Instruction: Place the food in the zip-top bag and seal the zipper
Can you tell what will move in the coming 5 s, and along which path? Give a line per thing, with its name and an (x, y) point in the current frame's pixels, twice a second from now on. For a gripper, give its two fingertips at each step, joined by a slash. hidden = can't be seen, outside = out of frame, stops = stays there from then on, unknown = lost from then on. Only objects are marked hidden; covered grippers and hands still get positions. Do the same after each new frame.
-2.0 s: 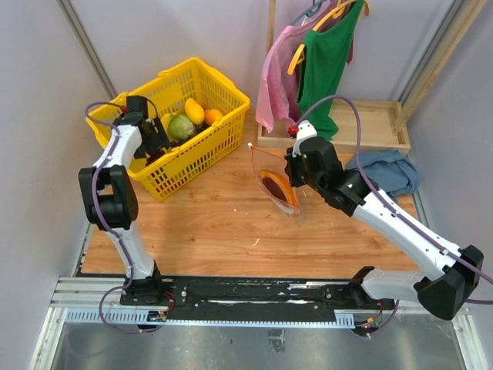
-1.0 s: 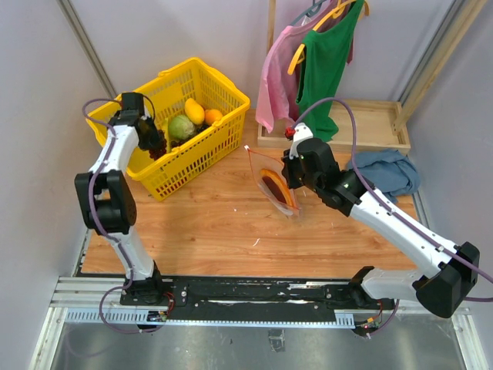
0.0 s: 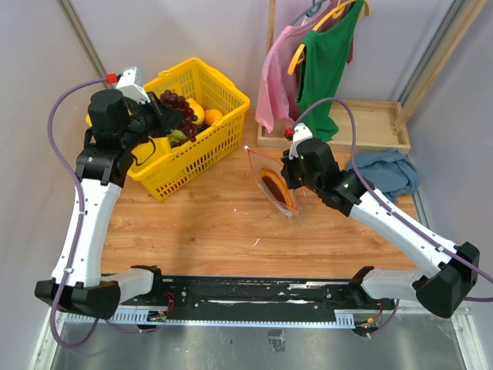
red grape bunch: (179, 113) (233, 137) (260, 160) (266, 176) (264, 181) (263, 192) (263, 189) (263, 189) (263, 190) (262, 191) (261, 194)
robot's left gripper: (181, 114)/(181, 114) (236, 138)/(237, 138) (261, 162)/(261, 162) (266, 177)/(267, 178) (265, 177)/(267, 177) (258, 172)/(272, 172) (234, 155)/(252, 153) (169, 133)/(192, 126) (143, 142)/(163, 131) (149, 146)/(166, 137) (156, 157)/(169, 150)

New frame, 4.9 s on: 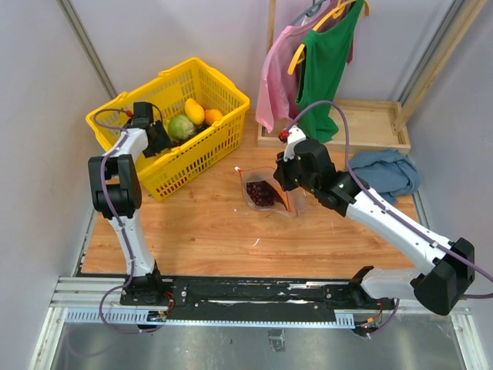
yellow banana: (166, 136) (165, 136) (157, 128) (162, 121) (219, 137) (259, 177) (266, 194) (275, 199) (279, 201) (275, 197) (268, 201)
robot's left gripper: (155, 154)/(168, 147) (159, 155)/(167, 151) (152, 146)/(160, 142) (159, 138)/(168, 134) (206, 150)/(216, 152) (237, 182)/(244, 190) (236, 190)/(240, 200) (253, 182)/(254, 193) (259, 188)/(259, 198) (254, 181)/(255, 191) (251, 186)/(253, 198)
robot's right gripper: (275, 174)/(275, 174) (274, 175)/(274, 175) (273, 176)/(273, 176) (273, 177)/(273, 177) (273, 177)/(273, 177) (273, 177)/(273, 177) (274, 176)/(274, 176) (270, 176)/(270, 176) (266, 179)/(266, 179) stops

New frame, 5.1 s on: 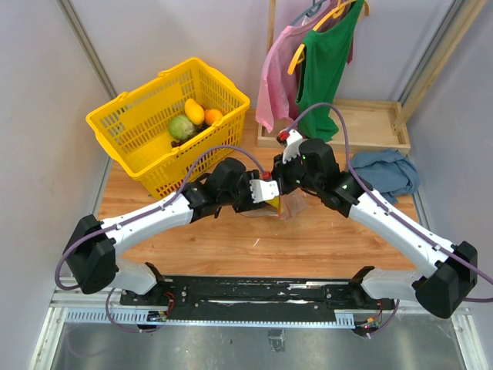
orange papaya slice: (280, 197) (278, 198) (277, 198) (276, 199) (267, 211) (267, 214) (275, 208) (282, 203) (286, 198) (290, 196) (294, 196)
red grape bunch: hidden (261, 193) (260, 192) (259, 193) (252, 208) (253, 212) (259, 205) (264, 199) (266, 194) (269, 192) (272, 194)
yellow banana: (267, 202) (259, 206) (258, 204) (257, 203) (260, 207) (263, 206) (269, 205) (273, 202) (278, 198) (281, 195) (282, 194)
robot's left gripper: (252, 184)/(255, 201) (251, 175)/(261, 197) (228, 187)/(247, 192) (230, 202)/(238, 202) (251, 185)/(251, 185) (253, 182)/(253, 182) (254, 183)/(254, 183) (256, 187)/(256, 187) (250, 186)/(250, 186) (243, 182)/(257, 184) (198, 139)/(227, 140)
robot's right gripper: (265, 181)/(265, 181) (266, 180)/(266, 180) (267, 178)/(267, 178) (266, 178)/(266, 178) (274, 176)/(274, 176) (287, 175)/(287, 175) (290, 168)/(290, 168) (285, 179)/(288, 178) (293, 169)/(293, 169) stops

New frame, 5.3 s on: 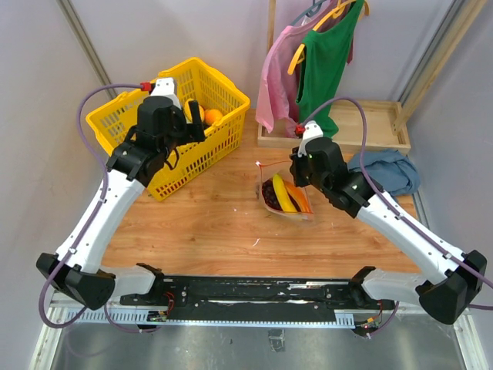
orange papaya slice: (296, 197) (298, 199) (301, 201) (300, 202) (299, 203) (298, 203) (298, 204) (297, 205) (293, 206) (288, 206) (286, 206)
dark purple grape bunch: hidden hidden (179, 144) (177, 145) (171, 146) (165, 143) (167, 138) (198, 140) (240, 165) (258, 188) (259, 184)
robot's left gripper: (171, 127)/(202, 124) (159, 134)/(184, 128) (170, 156)/(187, 149) (177, 166)/(191, 159) (182, 162)/(183, 161) (168, 144)/(168, 144) (159, 123)/(160, 123) (194, 120)/(194, 120) (244, 150)/(244, 150) (261, 179)/(261, 180) (266, 171)/(266, 171)
robot's right gripper: (291, 168)/(291, 168) (298, 167)/(298, 167) (295, 167)/(295, 167) (291, 167)/(291, 167) (290, 168)/(290, 168) (289, 168)/(289, 168) (288, 169)/(288, 169) (286, 170)/(286, 170) (280, 171)/(280, 171) (278, 171)/(278, 171) (274, 173)/(274, 173)

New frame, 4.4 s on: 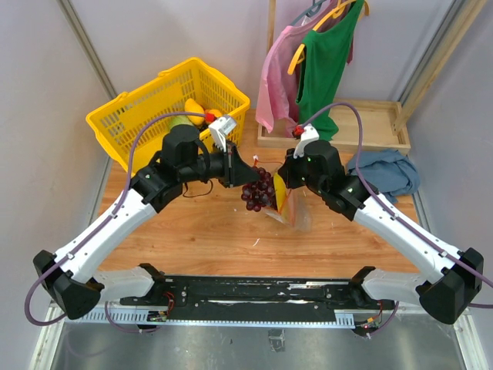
clear zip-top bag with orange zipper: (280, 196) (277, 196) (274, 197) (274, 197) (274, 199) (275, 200) (272, 200) (267, 198) (273, 194) stops
orange papaya slice: (289, 207) (286, 206) (284, 206) (284, 205) (285, 204) (287, 203) (282, 205) (273, 209) (283, 202) (284, 200) (284, 198)
red grape bunch: (272, 194) (269, 196) (267, 199) (266, 201) (266, 203) (265, 205) (261, 207) (256, 211) (264, 207) (261, 203) (257, 199)
yellow banana: (280, 194) (278, 196) (275, 197) (275, 196) (275, 195) (274, 194) (270, 198) (263, 206) (272, 204) (270, 199) (268, 195)
dark purple grape bunch: (258, 189) (259, 185) (260, 181) (262, 187) (264, 194) (266, 200) (265, 201) (264, 199) (267, 194) (270, 199) (272, 203)
robot's left gripper: (259, 176)/(259, 176) (267, 173)/(267, 173) (262, 166)/(262, 166) (264, 181)/(266, 181) (262, 186)/(273, 187) (244, 188)/(256, 189) (246, 204)/(246, 204) (253, 181)/(253, 181) (252, 183)/(252, 183) (242, 175)/(253, 176) (178, 133)/(201, 130)
robot's right gripper: (279, 171)/(279, 171) (274, 173)/(274, 173) (273, 173)/(273, 173) (273, 173)/(273, 173) (273, 173)/(273, 173) (273, 173)/(273, 173) (275, 173)/(275, 173) (293, 170)/(293, 170) (289, 170)/(289, 170) (284, 169)/(284, 169) (283, 170)/(283, 170)

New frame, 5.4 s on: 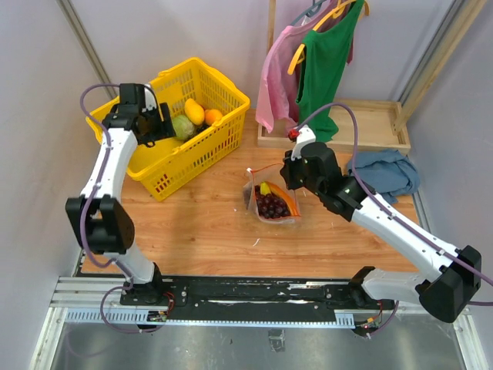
red chili pepper: hidden hidden hidden (166, 150) (167, 136) (191, 131) (230, 152) (268, 176) (271, 185) (267, 198) (271, 209)
robot's left gripper: (156, 139)/(175, 134) (165, 169)/(179, 165) (167, 173)/(173, 172) (170, 157)/(174, 156) (168, 126)/(172, 125) (189, 118)/(193, 119) (236, 147)/(238, 149) (276, 176)/(278, 179) (275, 183)/(277, 186) (266, 198)/(268, 203) (263, 200)/(267, 213)
robot's right gripper: (282, 171)/(282, 171) (281, 172)/(281, 172) (282, 172)/(282, 172) (282, 173)/(282, 173) (281, 173)/(281, 173) (280, 174)/(280, 174) (277, 174)/(277, 174) (274, 174)/(274, 174) stops

